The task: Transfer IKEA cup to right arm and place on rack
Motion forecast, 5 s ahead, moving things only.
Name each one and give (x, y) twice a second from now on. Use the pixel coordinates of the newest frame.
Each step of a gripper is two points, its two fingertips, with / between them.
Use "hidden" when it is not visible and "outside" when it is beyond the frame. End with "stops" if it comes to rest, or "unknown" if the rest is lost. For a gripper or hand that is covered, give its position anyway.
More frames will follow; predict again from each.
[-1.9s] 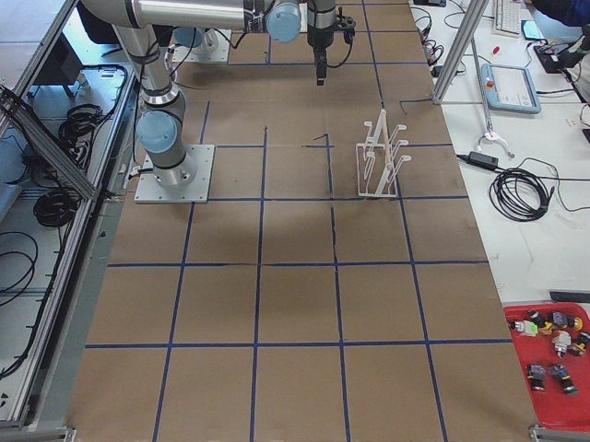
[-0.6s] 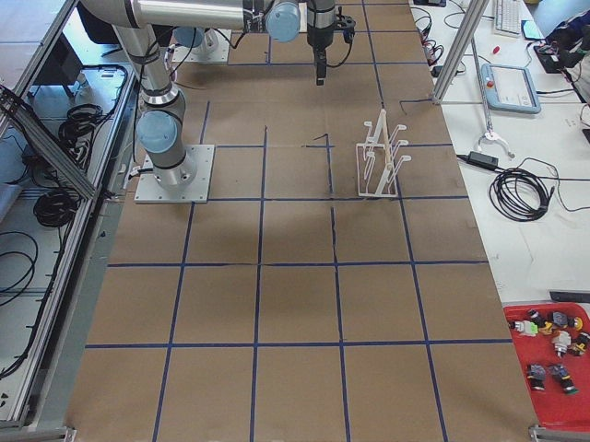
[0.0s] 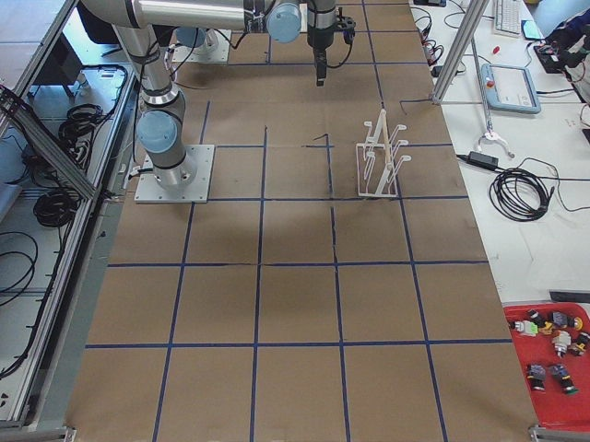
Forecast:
robot's left gripper: outside outside outside outside/(311, 6) (315, 6)/(314, 16) (312, 13)/(312, 22) (311, 14)/(310, 23) (311, 17)/(311, 20) (316, 9)/(316, 9) outside outside
robot's right gripper: (318, 67)/(320, 85) (318, 68)/(320, 85) (318, 68)/(320, 85) (318, 68)/(320, 85) (318, 68)/(320, 85) (318, 67)/(320, 85) (318, 67)/(320, 85) (318, 67)/(320, 85) (318, 67)/(320, 85) (320, 66)/(322, 83) (328, 59)/(329, 78)

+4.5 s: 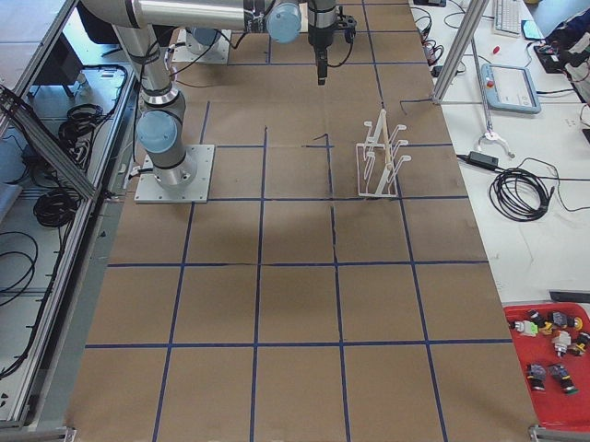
robot's left gripper: outside outside outside outside (372, 5)/(372, 5) (363, 18)/(363, 18) (356, 29)/(355, 29) stops
robot's right gripper: (319, 66)/(321, 84) (327, 60)/(328, 79) (334, 60)/(332, 81) (346, 44)/(340, 68) (356, 21)/(346, 48) (363, 15)/(350, 39) (361, 26)/(347, 49) (364, 23)/(351, 47) (369, 25)/(356, 47) (374, 26)/(361, 47) (378, 26)/(365, 48)

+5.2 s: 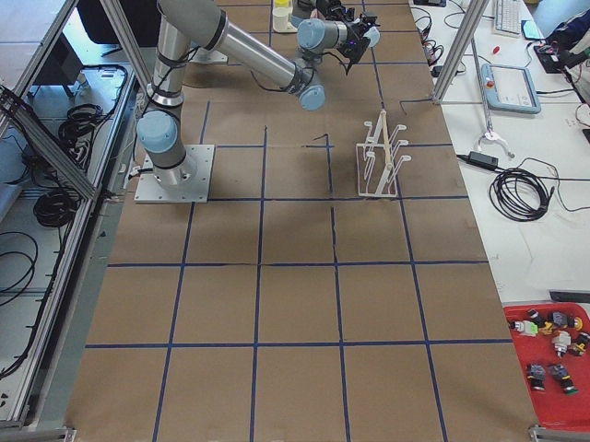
light blue cup: (368, 34) (368, 35) (369, 35) (374, 34) (379, 33) (388, 45) (400, 65) (412, 86) (416, 100) (413, 109) (409, 119)
robot's left gripper: (355, 32)/(355, 32) (355, 32)/(355, 32) (356, 31)/(355, 32) (359, 28)/(353, 30) (364, 20)/(348, 27) (372, 9)/(359, 15) (395, 4)/(389, 9) (390, 12)/(390, 19) (361, 6)/(363, 15) outside outside
robot's right gripper: (378, 26)/(365, 47) (376, 26)/(363, 47) (375, 28)/(365, 44) (375, 27)/(366, 43) (380, 25)/(370, 42) (398, 30)/(389, 48) (408, 48)/(405, 69) (417, 77)/(420, 95) (420, 96)/(426, 112) (417, 105)/(422, 120) (413, 109)/(418, 124)

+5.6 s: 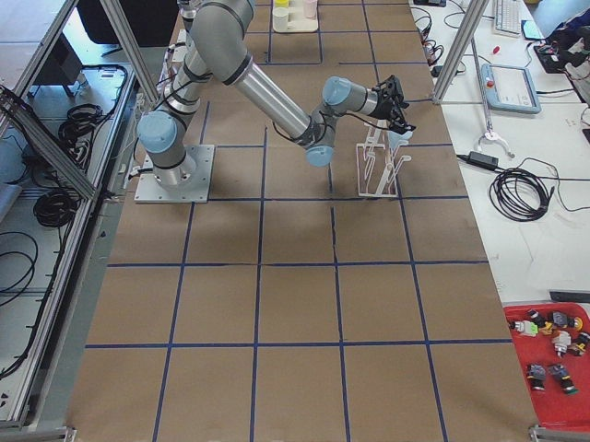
robot's left gripper: outside outside outside/(281, 6) (282, 8)/(282, 17) (282, 14)/(282, 23) (280, 16)/(280, 25) (281, 19)/(281, 20) (292, 8)/(292, 8) outside outside outside
robot's right gripper: (409, 107)/(415, 127) (411, 95)/(418, 116) (406, 58)/(414, 80) (389, 32)/(390, 60) (372, 18)/(365, 46) (365, 14)/(355, 39) stops

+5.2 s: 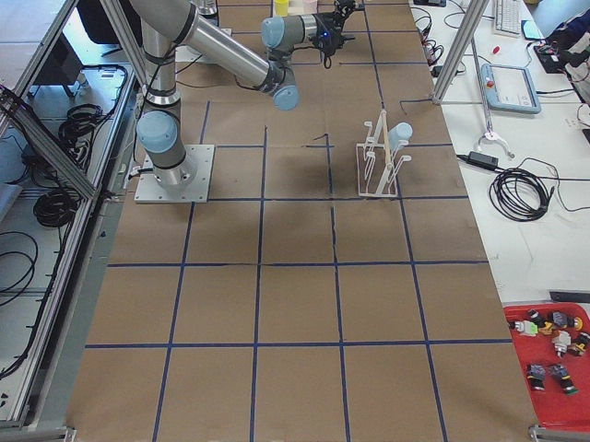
cream white cup: hidden hidden hidden (369, 29) (364, 33) (363, 36) (361, 39) stops
robot's left gripper: outside outside (374, 10)/(374, 10) (362, 29)/(361, 29) (353, 38)/(352, 38) stops
robot's right gripper: (363, 10)/(355, 36) (363, 10)/(355, 36) (363, 12)/(355, 37) (364, 21)/(354, 45) (365, 31)/(353, 53) (365, 36)/(352, 58) (367, 35)/(355, 56) (370, 33)/(358, 54) (372, 33)/(360, 54) (372, 32)/(360, 53) (372, 34)/(363, 50)

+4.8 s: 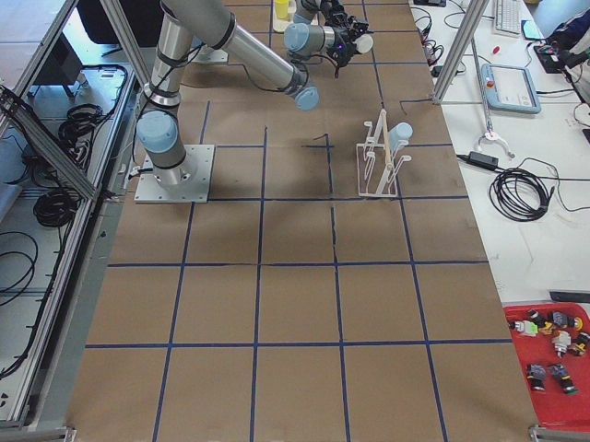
cream white cup: (361, 41) (361, 41) (361, 41) (362, 41) (366, 43) (378, 53) (389, 69) (398, 89) (405, 108) (411, 127) (416, 142)
robot's left gripper: (352, 39)/(351, 39) (352, 38)/(351, 39) (359, 36)/(350, 38) (363, 29)/(344, 31) (366, 17)/(349, 21) (378, 15)/(366, 17) (374, 22)/(373, 26) (359, 15)/(362, 23) outside/(349, 2) outside outside
robot's right gripper: (372, 32)/(361, 52) (371, 34)/(363, 49) (371, 33)/(362, 49) (371, 33)/(363, 48) (375, 34)/(366, 50) (389, 45)/(383, 64) (399, 56)/(396, 77) (408, 78)/(408, 98) (415, 104)/(418, 121) (420, 122)/(425, 138) (422, 133)/(426, 150)

